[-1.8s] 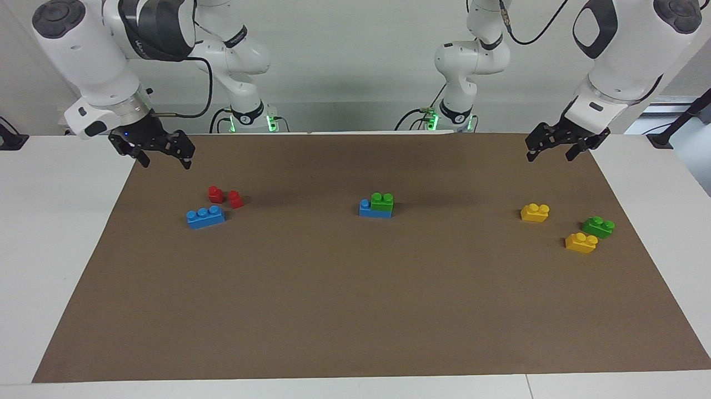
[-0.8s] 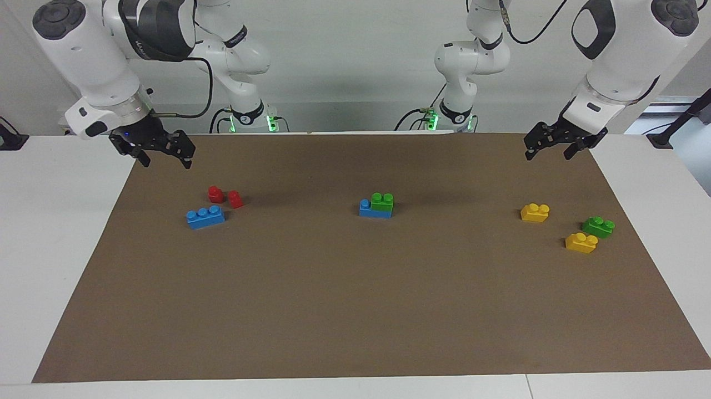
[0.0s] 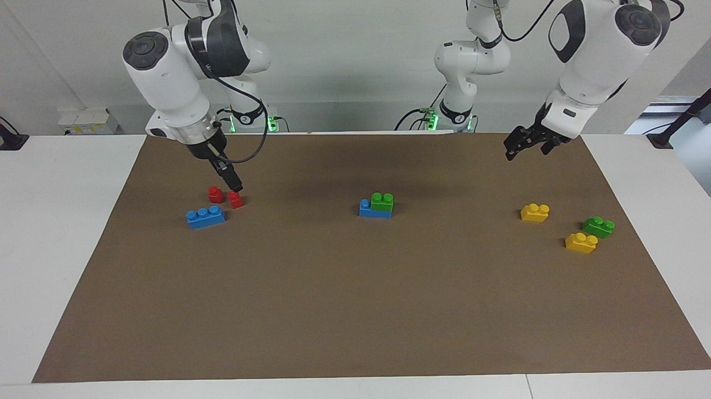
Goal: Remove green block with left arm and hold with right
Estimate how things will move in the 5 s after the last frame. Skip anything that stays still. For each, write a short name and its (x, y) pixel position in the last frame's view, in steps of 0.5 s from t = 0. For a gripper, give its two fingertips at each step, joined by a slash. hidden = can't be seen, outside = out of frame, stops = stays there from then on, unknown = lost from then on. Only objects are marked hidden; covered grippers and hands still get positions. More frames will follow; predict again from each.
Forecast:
robot's left gripper: (512, 157)/(545, 151) (465, 161)/(490, 145) (436, 167)/(447, 145) (408, 185)/(409, 161) (400, 209)/(399, 185) (399, 215)/(396, 190) (395, 218)/(392, 193) stops
robot's right gripper: (222, 166)/(238, 189) (266, 172)/(267, 200) (297, 180)/(294, 208) (318, 183)/(315, 211) (341, 184)/(339, 210) (356, 190)/(355, 214) (360, 195)/(360, 219) (361, 197)/(361, 220) (362, 199)/(362, 220) (363, 206)/(362, 215) (363, 206)/(362, 215)

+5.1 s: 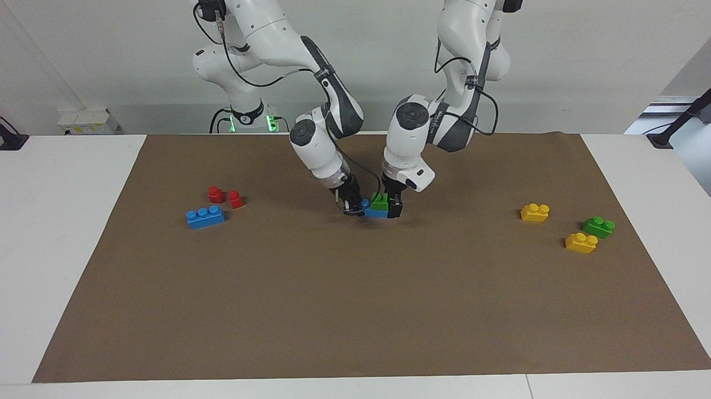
green block: (381, 202) (381, 202) (380, 204) (380, 203) (394, 201) (427, 204) (481, 209) (518, 216) (528, 230) (529, 242) (528, 246)
long blue block: (375, 209) (375, 210) (374, 211) (374, 211) (374, 211) (364, 211) (315, 215) (267, 219) (244, 224) (234, 228) (233, 230)
robot's left gripper: (391, 218)/(388, 196) (391, 218)/(388, 196) (388, 211)/(387, 202) (388, 211)/(387, 202) (398, 210)/(396, 201) (434, 209)/(431, 200) (498, 219)/(495, 210) (532, 223)/(532, 213) (541, 238)/(541, 229) (539, 253)/(539, 244) (537, 256)/(537, 247)
robot's right gripper: (363, 206)/(362, 215) (363, 206)/(362, 215) (362, 208)/(361, 217) (361, 208)/(361, 217) (362, 208)/(361, 217) (355, 209)/(355, 218) (304, 214)/(305, 224) (251, 219)/(251, 229) (227, 225)/(227, 234) (220, 230)/(220, 239) (221, 232)/(220, 241)

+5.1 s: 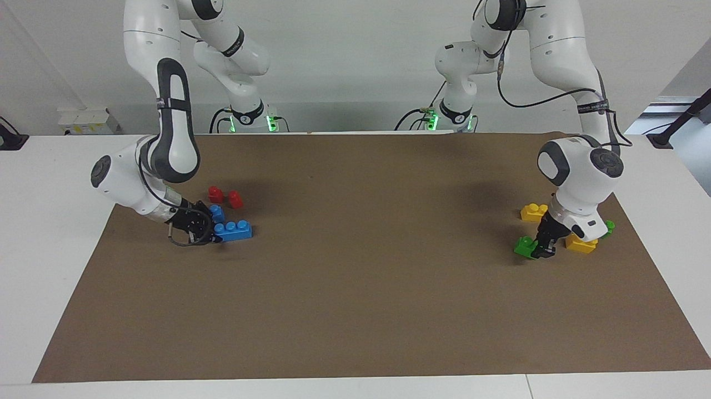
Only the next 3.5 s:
robot's left gripper: (537, 256)/(537, 247) (540, 262)/(545, 240) (549, 247)/(568, 228) (547, 215)/(576, 204) (544, 176)/(578, 169) (536, 155)/(570, 151) (533, 148)/(569, 145) (532, 147)/(568, 146)
robot's right gripper: (221, 232)/(221, 241) (220, 225)/(220, 245) (212, 214)/(212, 239) (191, 193)/(197, 218) (176, 176)/(197, 193) (173, 159)/(208, 163) (161, 161)/(199, 162) (161, 161)/(199, 162)

